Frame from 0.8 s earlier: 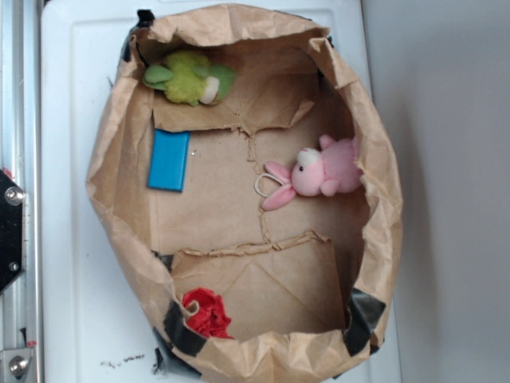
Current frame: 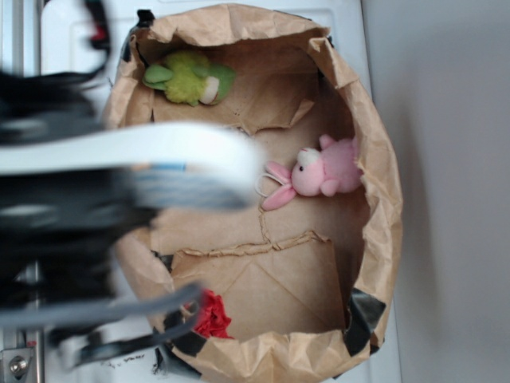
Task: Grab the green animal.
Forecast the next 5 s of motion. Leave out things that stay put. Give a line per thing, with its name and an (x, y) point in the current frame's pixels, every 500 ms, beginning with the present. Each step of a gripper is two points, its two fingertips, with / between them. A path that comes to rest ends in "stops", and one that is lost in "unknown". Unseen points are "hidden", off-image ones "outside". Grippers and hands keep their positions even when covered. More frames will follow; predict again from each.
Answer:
black robot gripper: (36, 211)/(36, 136) (175, 164)/(178, 91) (250, 132)/(252, 61) (231, 124)/(231, 56) (225, 128)/(225, 60) (206, 139)/(209, 71) (222, 137)/(226, 69) (232, 134)/(237, 67) (216, 116)/(225, 54) (204, 108)/(215, 48) (197, 116)/(209, 54)

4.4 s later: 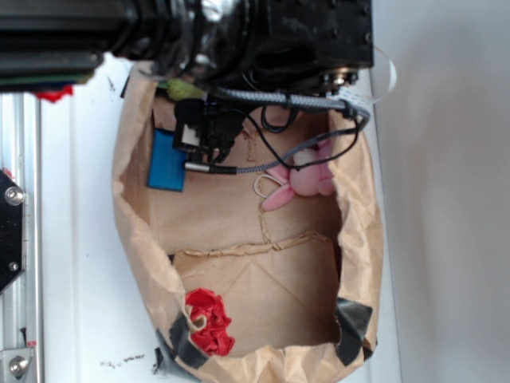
black robot gripper: (206, 106)/(217, 46) (198, 114)/(210, 53) (191, 122)/(203, 60) (183, 130)/(197, 66) (183, 132)/(197, 68) (182, 124)/(191, 61) (180, 116)/(186, 53) (188, 109)/(196, 50) (195, 102)/(203, 49) (199, 98)/(204, 61) (200, 96)/(204, 68)

